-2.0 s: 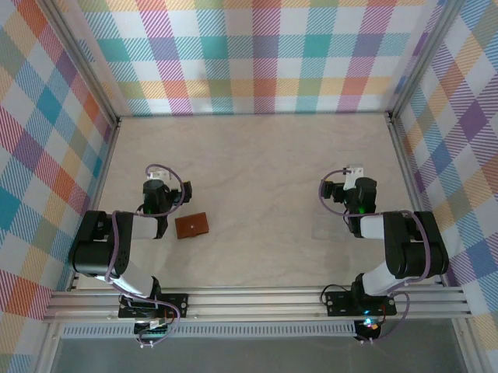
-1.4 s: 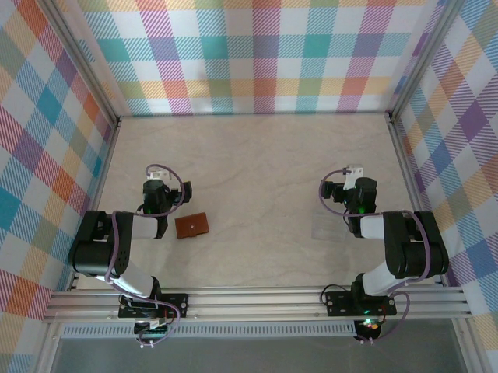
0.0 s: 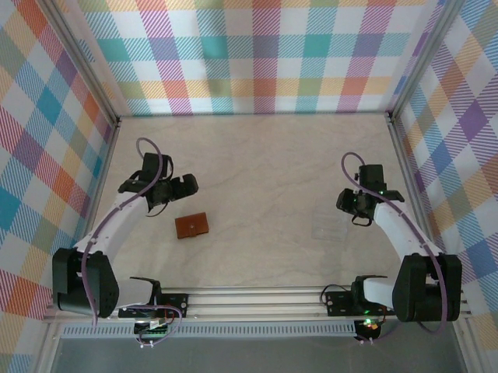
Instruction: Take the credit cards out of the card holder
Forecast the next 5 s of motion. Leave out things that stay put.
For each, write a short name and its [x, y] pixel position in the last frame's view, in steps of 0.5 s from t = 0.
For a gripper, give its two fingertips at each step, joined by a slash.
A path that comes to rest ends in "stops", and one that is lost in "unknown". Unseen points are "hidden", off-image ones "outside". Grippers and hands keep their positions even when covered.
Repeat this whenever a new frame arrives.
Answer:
brown leather card holder: [191, 225] [191, 225] [191, 225] [192, 225] [193, 226] [194, 226] [203, 227] [218, 230] [223, 231] stops
clear plastic tray: [330, 223] [329, 222] [324, 215] [306, 201] [284, 195] [262, 189] [258, 187] stops
robot's left gripper: [167, 194]/[192, 186] [170, 202]/[195, 194] [175, 203]/[200, 195] [174, 211]/[199, 204] [172, 223]/[196, 215] [177, 227]/[201, 220] [187, 229]/[209, 224] [204, 231]/[225, 228] [208, 218]/[228, 214] [214, 212]/[221, 210] [216, 221]/[220, 220]
robot's right gripper: [342, 203]/[351, 206] [342, 207]/[348, 209] [344, 207]/[344, 207] [318, 188]/[318, 188] [277, 168]/[278, 168] [271, 174]/[273, 174] [268, 171]/[276, 171] [270, 175]/[279, 175] [268, 192]/[278, 193] [257, 224]/[266, 225] [235, 244]/[241, 244]

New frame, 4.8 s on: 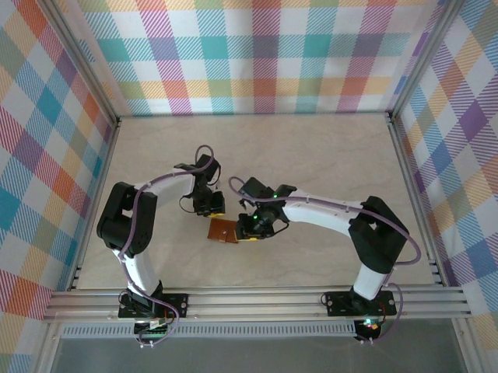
brown leather card holder: [225, 231] [227, 236] [232, 237] [235, 238] [236, 238] stops
robot's left gripper: [218, 215]/[221, 214] [212, 232]/[216, 231] [218, 237]/[221, 236] [222, 233]/[227, 231] [225, 234]/[227, 233] [225, 235]/[227, 234] [226, 236]/[228, 235] [225, 235]/[227, 234] [218, 236]/[222, 234] [220, 231]/[233, 227] [222, 229]/[239, 223]
robot's right gripper: [239, 238]/[246, 238] [239, 245]/[245, 246] [247, 240]/[254, 240] [239, 233]/[251, 234] [234, 233]/[248, 234] [236, 237]/[251, 237] [240, 234]/[252, 234] [252, 234]/[259, 233] [261, 236]/[266, 235] [257, 232]/[258, 232] [250, 226]/[250, 226]

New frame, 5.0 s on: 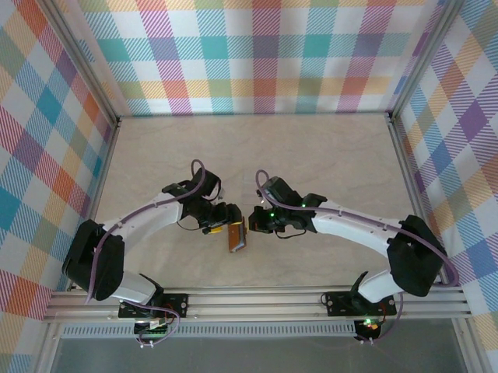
brown leather card holder: [237, 235] [239, 234] [240, 234] [237, 234] [249, 234] [251, 234] [256, 235] [256, 235] [252, 235] [254, 236] [258, 237]
robot's left gripper: [222, 228]/[239, 222] [225, 233]/[242, 227] [222, 232]/[236, 228] [223, 230]/[224, 229] [218, 238]/[225, 236] [220, 232]/[231, 230] [237, 235]/[250, 234] [234, 236]/[247, 235] [233, 234]/[246, 233] [257, 233]/[263, 233] [259, 238]/[264, 238]
robot's right gripper: [250, 226]/[250, 226] [251, 228]/[251, 228] [254, 228]/[255, 228] [259, 228]/[260, 228] [252, 217]/[252, 217] [257, 221]/[257, 221] [290, 229]/[290, 229] [296, 234]/[304, 234] [281, 224]/[295, 224] [278, 221]/[292, 222] [277, 225]/[288, 228]

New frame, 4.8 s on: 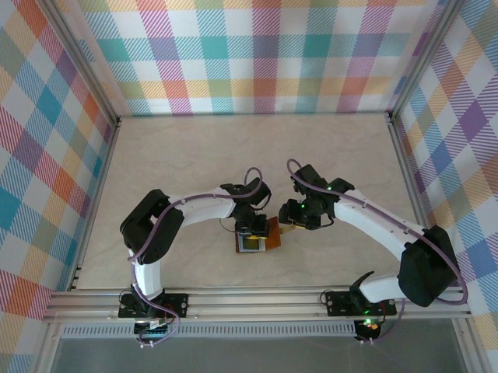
robot's left gripper: [258, 238]/[265, 237] [258, 237]/[263, 237] [236, 234]/[244, 234] [234, 242]/[239, 242] [233, 243]/[239, 243] [239, 236]/[244, 235] stops
robot's right gripper: [282, 222]/[295, 225] [277, 233]/[284, 235] [278, 235]/[284, 237] [281, 240]/[283, 240] [280, 235]/[285, 236] [278, 223]/[284, 224] [258, 227]/[263, 228] [260, 234]/[266, 236] stops

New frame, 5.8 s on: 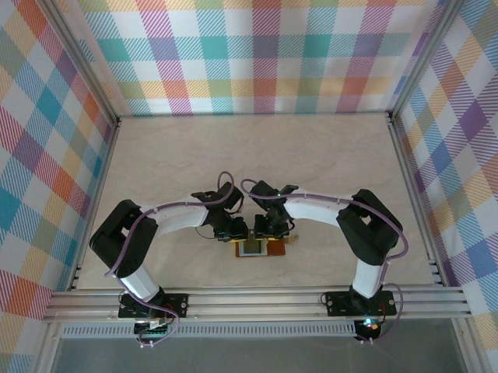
black credit card: [253, 241] [254, 241] [251, 242] [251, 242] [251, 242] [254, 242] [265, 232] [260, 201] [258, 190] [258, 187] [259, 196]
robot's left gripper: [240, 239]/[245, 239] [239, 240]/[243, 239] [233, 238]/[240, 237] [235, 243]/[241, 243] [236, 244]/[241, 243] [236, 244]/[241, 244] [234, 240]/[241, 240] [224, 223]/[233, 222] [214, 227]/[222, 225] stops
robot's right gripper: [260, 238]/[269, 238] [262, 235]/[270, 236] [258, 235]/[265, 236] [258, 240]/[261, 241] [255, 239]/[257, 241] [259, 239]/[260, 239] [270, 230]/[271, 230] [262, 196]/[263, 196] [257, 177]/[257, 177] [258, 185]/[258, 185] [260, 193]/[260, 193]

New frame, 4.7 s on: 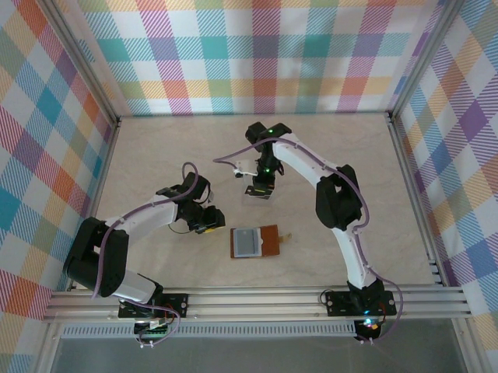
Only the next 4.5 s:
robot's left gripper: [214, 228]/[222, 225] [214, 228]/[222, 225] [214, 229]/[222, 226] [214, 228]/[222, 225] [224, 231]/[229, 229] [232, 236]/[232, 236] stops
robot's right gripper: [259, 189]/[259, 189] [259, 196]/[259, 196] [257, 195]/[257, 188] [253, 183]/[254, 173] [252, 184]/[257, 175] [251, 205]/[257, 205] [243, 237]/[246, 238] [239, 246]/[244, 246] [246, 245]/[259, 245] [258, 240]/[274, 237]

